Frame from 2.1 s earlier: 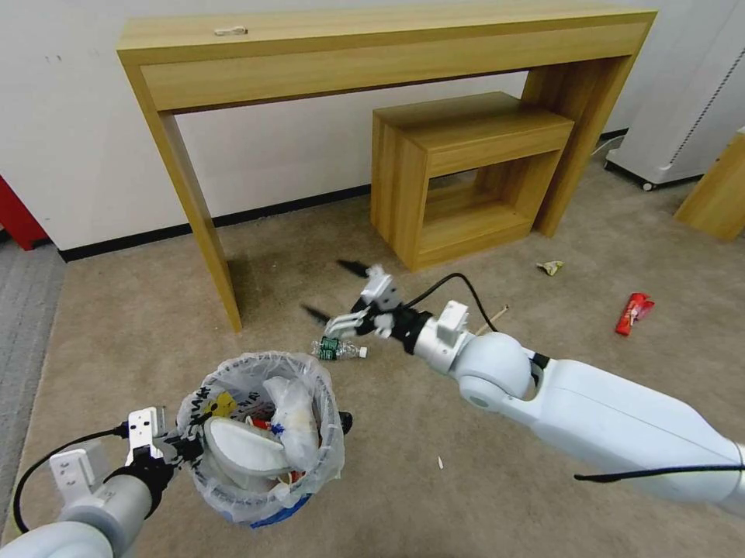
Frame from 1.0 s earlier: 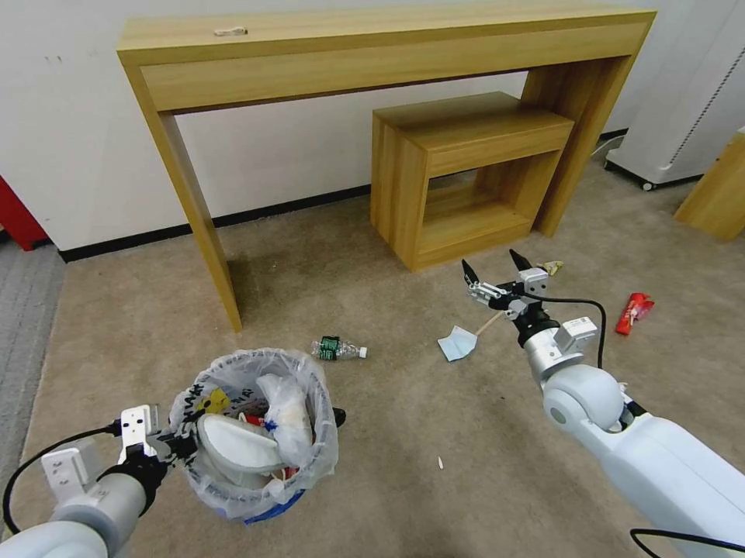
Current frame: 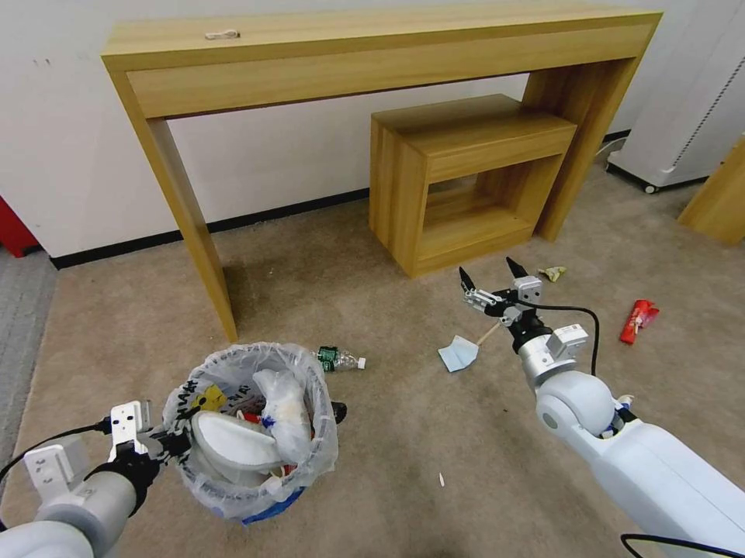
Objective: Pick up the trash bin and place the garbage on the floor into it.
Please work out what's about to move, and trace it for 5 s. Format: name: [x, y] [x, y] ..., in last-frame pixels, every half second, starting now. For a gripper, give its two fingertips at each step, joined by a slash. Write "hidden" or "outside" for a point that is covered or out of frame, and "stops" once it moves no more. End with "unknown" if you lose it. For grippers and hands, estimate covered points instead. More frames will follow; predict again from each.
plastic bottle with green label: [335, 360] [336, 367] [338, 371] [342, 371] [347, 372] [349, 372] [349, 372] [354, 372] [357, 373] [360, 377] [361, 400]
light blue face mask: [459, 355] [461, 361] [464, 365] [468, 366] [472, 366] [475, 366] [475, 366] [480, 368] [485, 370] [489, 374] [495, 399]
crushed blue paper cup: [613, 416] [620, 426] [626, 432] [630, 432] [635, 433] [638, 434] [638, 434] [644, 438] [650, 443] [657, 451] [678, 489]
robot's right gripper: [509, 260]/[461, 269] [496, 263]/[450, 273] [493, 262]/[447, 273] stops

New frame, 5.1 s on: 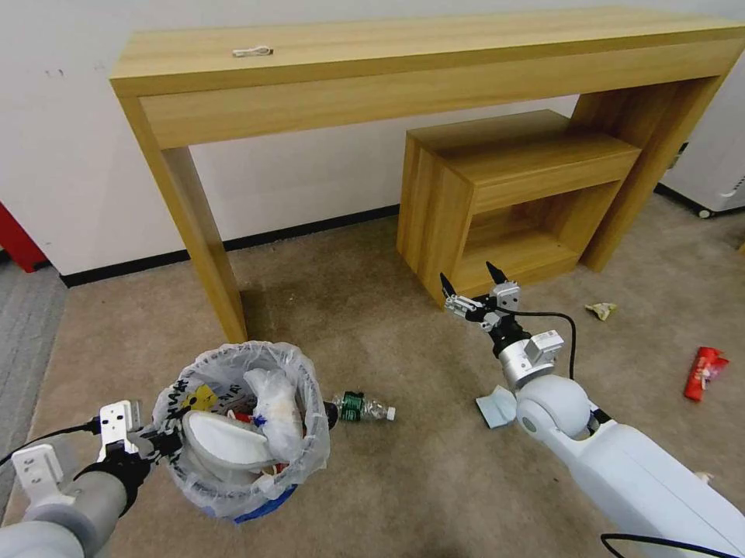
plastic bottle with green label: [361, 408] [362, 410] [362, 410] [362, 410] [362, 410] [362, 410] [358, 410] [355, 409] [353, 408] [352, 407] [341, 368]
robot's right gripper: [487, 265]/[441, 276] [462, 275]/[423, 293] [441, 323]/[414, 353] [430, 377]/[410, 408] [437, 398]/[417, 427] [416, 405]/[397, 435] [379, 413]/[361, 445] [385, 412]/[369, 439] [376, 420]/[369, 432] [374, 419]/[369, 428] [408, 354]/[402, 362]

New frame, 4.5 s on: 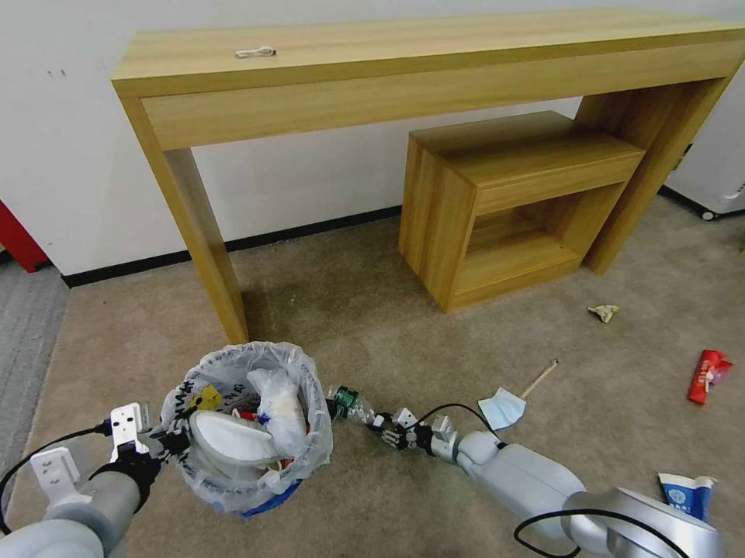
plastic bottle with green label: [352, 407] [341, 368] [321, 342] [264, 369] [245, 384] [251, 391] [254, 415] [255, 422] [253, 425] stops
robot's right gripper: [374, 419]/[369, 428] [408, 354]/[402, 362] [347, 368]/[345, 382] [301, 386]/[299, 404] [292, 392]/[290, 408] [295, 403]/[292, 419] [306, 394]/[298, 436] [333, 320]/[307, 360] [416, 298]/[379, 319] [498, 342]/[459, 358] [543, 389]/[507, 408]

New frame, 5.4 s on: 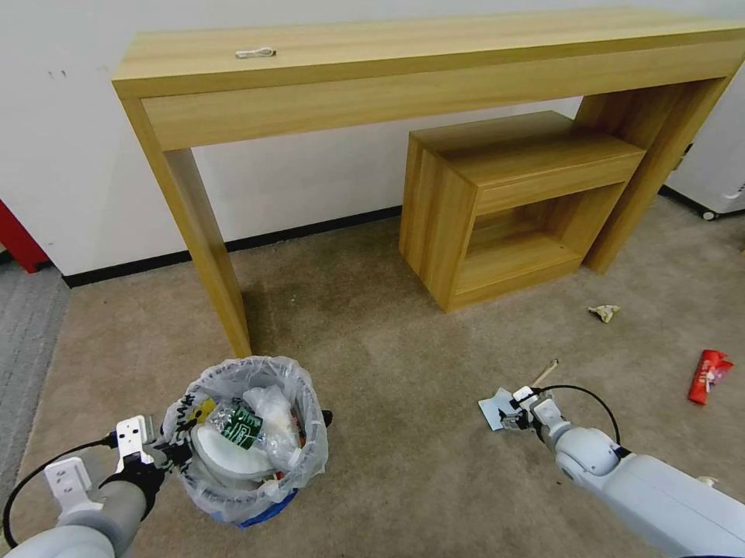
light blue face mask: [502, 409] [501, 409] [486, 401] [461, 388] [436, 375] [361, 348] [270, 370] [280, 384] [290, 399] [294, 409] [294, 417]
robot's right gripper: [533, 389]/[500, 410] [535, 394]/[505, 415] [515, 398]/[496, 413] [498, 410]/[495, 412] [456, 387]/[455, 387] [362, 324]/[362, 325] [281, 367]/[281, 367] [294, 388]/[294, 388] [304, 393]/[302, 399] [313, 375]/[301, 412] [318, 333]/[294, 382]

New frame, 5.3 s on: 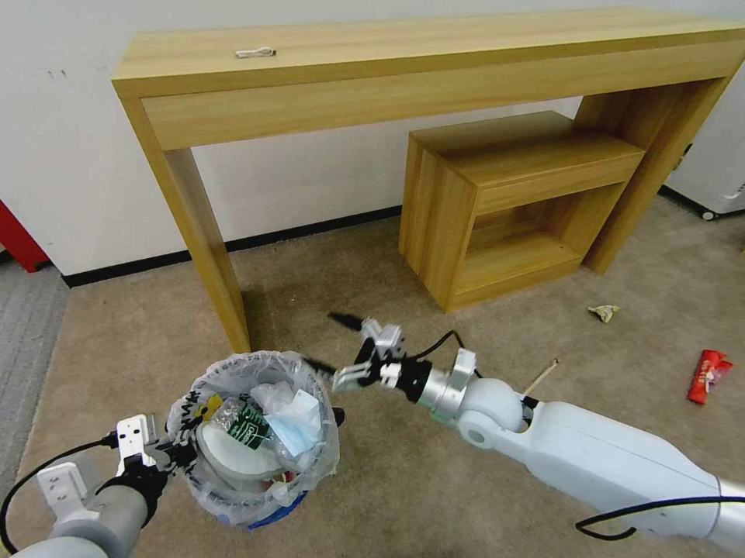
trash bin with plastic liner: [254, 439] [255, 437] [254, 439] [254, 440] [255, 441] [257, 445] [259, 454] stops
plastic bottle with green label: [260, 431] [261, 430] [260, 432] [260, 432] [260, 432] [262, 436] [264, 443] stops
light blue face mask: [294, 422] [295, 421] [296, 423] [296, 424] [296, 424] [299, 429] [301, 436] stops
crushed blue paper cup: hidden hidden hidden [612, 448] [577, 422] [525, 391] [476, 372] [441, 362] [431, 360] [430, 367] [430, 377]
robot's right gripper: [334, 314]/[306, 357] [456, 280]/[416, 296] [545, 287]/[497, 294] [563, 275]/[512, 281] [567, 266]/[516, 270] [581, 262]/[529, 266] [582, 260]/[529, 264] [590, 262]/[536, 266] stops

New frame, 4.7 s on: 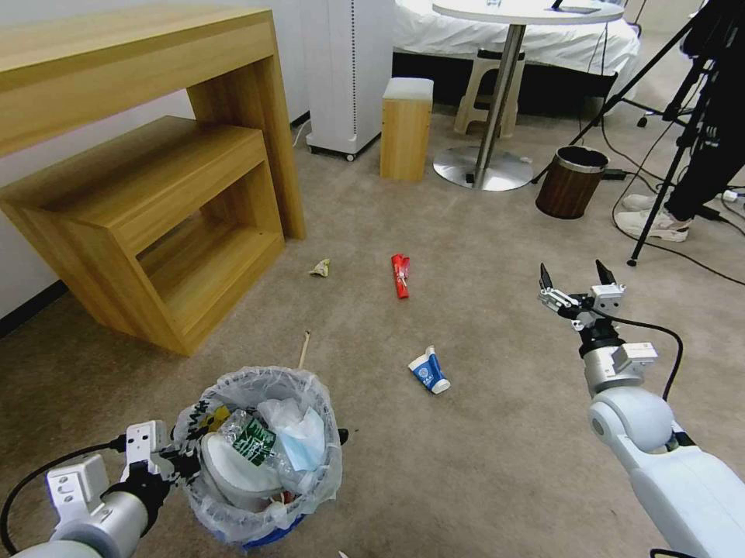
crushed blue paper cup: [430, 371] [431, 383] [434, 399] [434, 399] [434, 399] [434, 399] [434, 399] [438, 398] [426, 371] [383, 304] [307, 321]
robot's right gripper: [598, 263]/[543, 266] [597, 263]/[541, 267] [576, 278]/[528, 278] [547, 323]/[506, 318] [518, 350]/[481, 349] [490, 365]/[455, 368] [449, 378]/[422, 382] [447, 394]/[438, 395] [449, 366]/[448, 366] [407, 302]/[407, 302] [307, 305]/[307, 305]

